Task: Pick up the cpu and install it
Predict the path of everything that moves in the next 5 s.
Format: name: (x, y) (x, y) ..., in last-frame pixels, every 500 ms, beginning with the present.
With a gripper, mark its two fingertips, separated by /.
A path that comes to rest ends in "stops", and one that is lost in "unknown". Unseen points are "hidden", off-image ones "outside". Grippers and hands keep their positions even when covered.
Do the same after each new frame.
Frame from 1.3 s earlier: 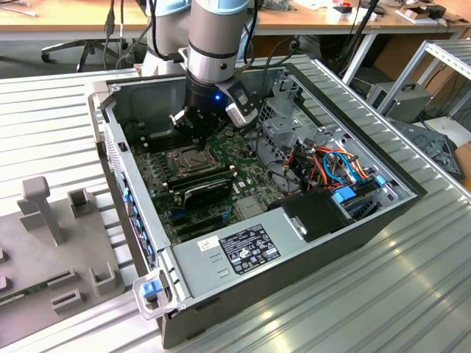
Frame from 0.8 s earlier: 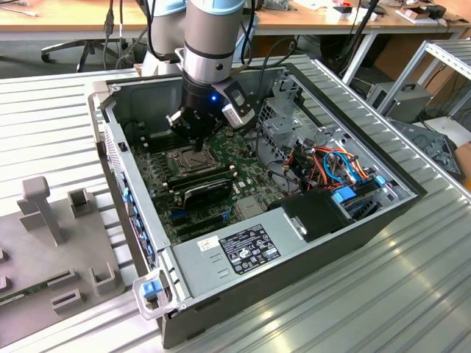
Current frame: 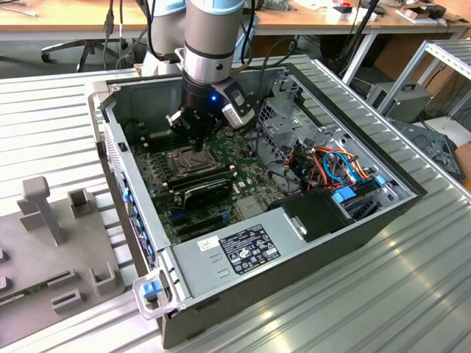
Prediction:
gripper: (197, 148)/(197, 148) (197, 147)/(197, 147) (198, 145)/(198, 145) (198, 143)/(198, 143) (200, 142)/(199, 142) (206, 150)/(205, 150) (206, 151)/(206, 151) (205, 151)/(205, 151) stops

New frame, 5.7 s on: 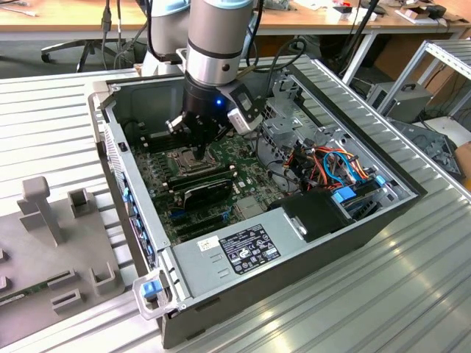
thin metal CPU socket lever: (207, 160) (205, 161) (205, 161) (205, 162) (204, 162) (203, 164) (202, 165) (202, 167) stops
gripper: (199, 156)/(198, 156) (196, 157)/(196, 157) (196, 157)/(196, 157) (196, 158)/(195, 158) (195, 159)/(194, 159) (193, 163)/(192, 163) (191, 165)/(191, 165) (190, 167)/(189, 167) (188, 169)/(187, 169) stops

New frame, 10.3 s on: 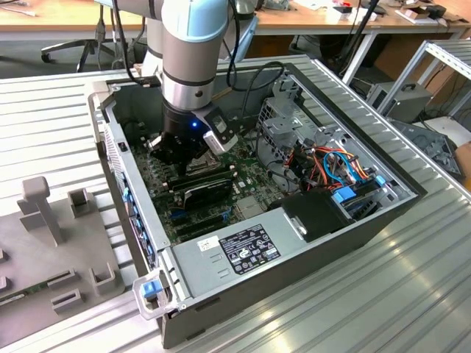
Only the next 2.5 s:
gripper: (181, 172)/(181, 172) (182, 166)/(182, 166) (183, 159)/(183, 159) (185, 159)/(185, 159) (196, 156)/(196, 156) (202, 154)/(202, 154)

